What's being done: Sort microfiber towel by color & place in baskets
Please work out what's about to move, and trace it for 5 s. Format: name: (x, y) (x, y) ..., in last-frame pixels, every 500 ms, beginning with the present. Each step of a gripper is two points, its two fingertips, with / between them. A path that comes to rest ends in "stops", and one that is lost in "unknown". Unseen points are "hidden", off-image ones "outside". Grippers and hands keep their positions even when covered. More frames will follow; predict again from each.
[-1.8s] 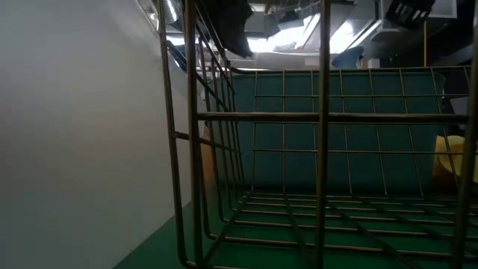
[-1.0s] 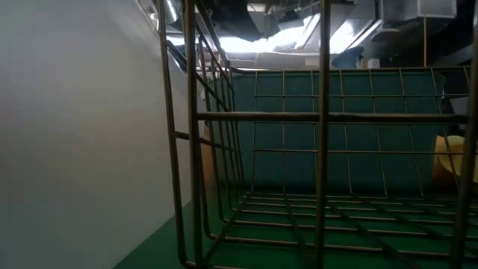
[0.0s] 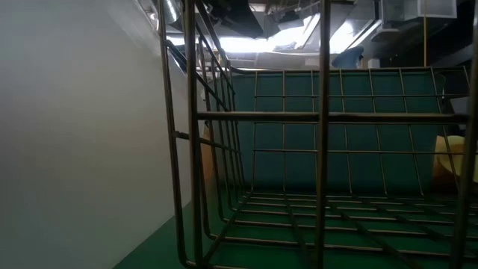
blue microfiber towel: hidden hidden hidden hidden hidden (465, 37) (380, 28) (334, 23) (303, 18) (272, 13) (254, 43)
left gripper: (255, 37)/(263, 34) (255, 37)/(263, 34) (257, 37)/(264, 34) (257, 37)/(264, 34) (257, 37)/(264, 34) (255, 33)/(263, 29) (255, 31)/(263, 28) (255, 32)/(262, 28) (254, 32)/(262, 28) (254, 32)/(261, 28) (230, 21)/(237, 16)

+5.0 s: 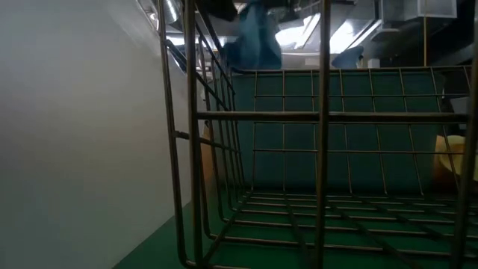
blue microfiber towel: (254, 43) (261, 76) hidden hidden hidden hidden hidden hidden hidden hidden hidden
left gripper: (230, 21)/(237, 16) (207, 15)/(213, 10) outside outside outside outside outside outside outside outside outside
right gripper: outside (264, 56)/(269, 58) (275, 78)/(282, 79) (282, 91)/(290, 91) (282, 92)/(290, 92) (281, 92)/(290, 92) (281, 93)/(290, 93) (281, 93)/(290, 93) (281, 79)/(291, 81) (293, 46)/(299, 48) (312, 35)/(316, 37)

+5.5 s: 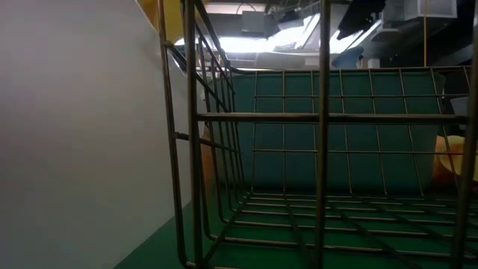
yellow microfiber towel: (169, 16) (157, 14) (161, 24) (191, 43) (193, 52) (178, 55) hidden hidden hidden hidden hidden
right gripper: (336, 38)/(340, 40) (337, 40)/(340, 42) (337, 42)/(341, 43) (338, 42)/(341, 44) (339, 43)/(343, 45) (339, 43)/(343, 45) (339, 43)/(343, 45) (339, 43)/(343, 45) (339, 43)/(343, 45) (339, 43)/(343, 45) (348, 49)/(355, 51)

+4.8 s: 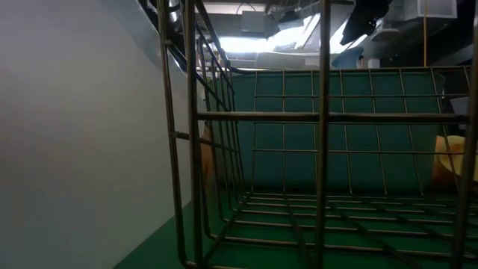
orange microfiber towel: (444, 164) (444, 164) (444, 164) (444, 164) (444, 164) (444, 164) (442, 158) (424, 106) (391, 33) (365, 11) (403, 6)
right gripper: (339, 43)/(343, 45) (362, 59)/(374, 60) (385, 74)/(405, 74) (406, 90)/(431, 90) (418, 108)/(436, 108) (430, 127)/(442, 127) (429, 117)/(438, 117) (418, 86)/(426, 86) outside outside outside

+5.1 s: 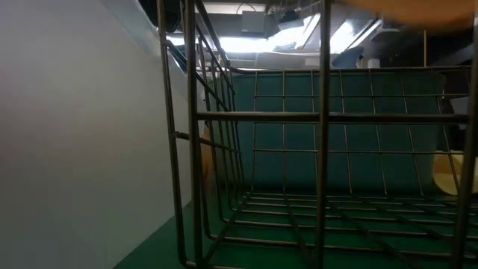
orange microfiber towel: (415, 6) (396, 67) (396, 111) (391, 127) (386, 136) stops

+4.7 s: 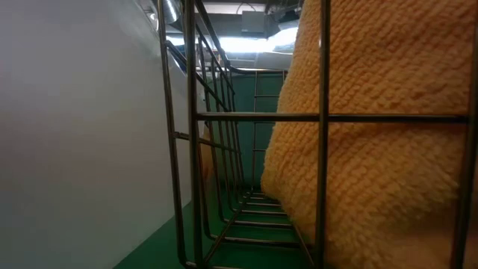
green microfiber towel: hidden hidden hidden hidden hidden (155, 14) (180, 22) (170, 12) hidden hidden hidden

